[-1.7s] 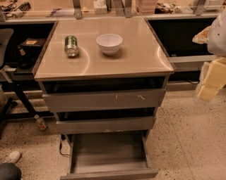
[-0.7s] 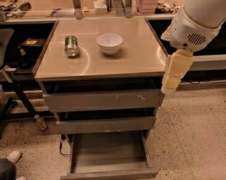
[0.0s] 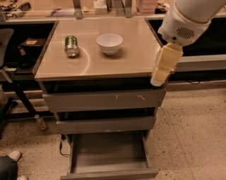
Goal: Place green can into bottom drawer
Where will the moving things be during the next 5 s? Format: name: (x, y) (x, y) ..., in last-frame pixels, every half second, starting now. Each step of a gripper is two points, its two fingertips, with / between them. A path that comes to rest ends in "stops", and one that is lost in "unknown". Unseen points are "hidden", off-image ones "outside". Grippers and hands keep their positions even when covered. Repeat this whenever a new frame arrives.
gripper: (156, 84)/(158, 32) (140, 68)/(145, 22) (134, 62)/(141, 18) (119, 62)/(128, 20) (109, 59)/(119, 18) (101, 54)/(112, 15) (90, 49)/(103, 12) (84, 46)/(98, 11) (77, 44)/(93, 13) (70, 44)/(88, 16) (66, 44)/(85, 18)

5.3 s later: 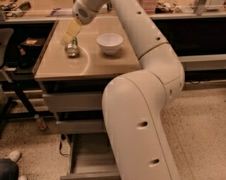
gripper: (63, 44)/(83, 20) (64, 42)/(84, 20) (62, 46)/(82, 25) (59, 51)/(80, 31) (57, 52)/(79, 32) (55, 52)/(77, 34) (54, 52)/(77, 33) (56, 50)/(80, 33) (58, 50)/(82, 34) (56, 52)/(81, 36) (51, 54)/(77, 37)

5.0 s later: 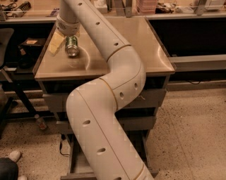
green can: (72, 46) (72, 46) (72, 46) (71, 46) (70, 47) (65, 50) (63, 51) (62, 48) (61, 46) (63, 47) (65, 49)
gripper: (51, 54)/(77, 37) (51, 55)/(77, 38) (50, 56)/(77, 39) (50, 57)/(76, 41) (49, 59)/(75, 43) (55, 59)/(70, 47) (58, 59)/(67, 49) (57, 56)/(66, 46) (56, 53)/(66, 43) (58, 55)/(68, 44) (60, 57)/(70, 46)

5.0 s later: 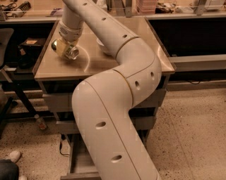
green can: (65, 49) (66, 50) (69, 49) (73, 48) (74, 51) (76, 69) (77, 74) (81, 93) (85, 111) (87, 121) (88, 123)
gripper: (60, 57)/(70, 46) (61, 58)/(72, 47) (63, 57)/(75, 46) (65, 56)/(79, 45) (66, 60)/(80, 49) (66, 77)/(82, 66) (66, 83)/(83, 71) (71, 100)/(87, 90) (75, 118)/(90, 109) (77, 127)/(92, 118) (78, 128)/(93, 120)

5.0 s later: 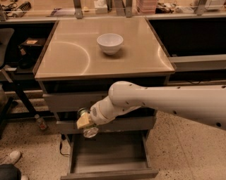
green can: (88, 123) (97, 135) (104, 143) (105, 147) (106, 150) (108, 155) (108, 156) (109, 157) (108, 157) (107, 159) (106, 160)
gripper: (78, 128)/(93, 120) (88, 139)/(102, 132) (96, 145)/(108, 140) (97, 148)/(109, 144) (99, 151)/(111, 148) (101, 155)/(113, 153) (101, 155)/(113, 154) (103, 155)/(114, 156) (102, 155)/(113, 158) (101, 156)/(112, 160) (100, 157)/(111, 161)

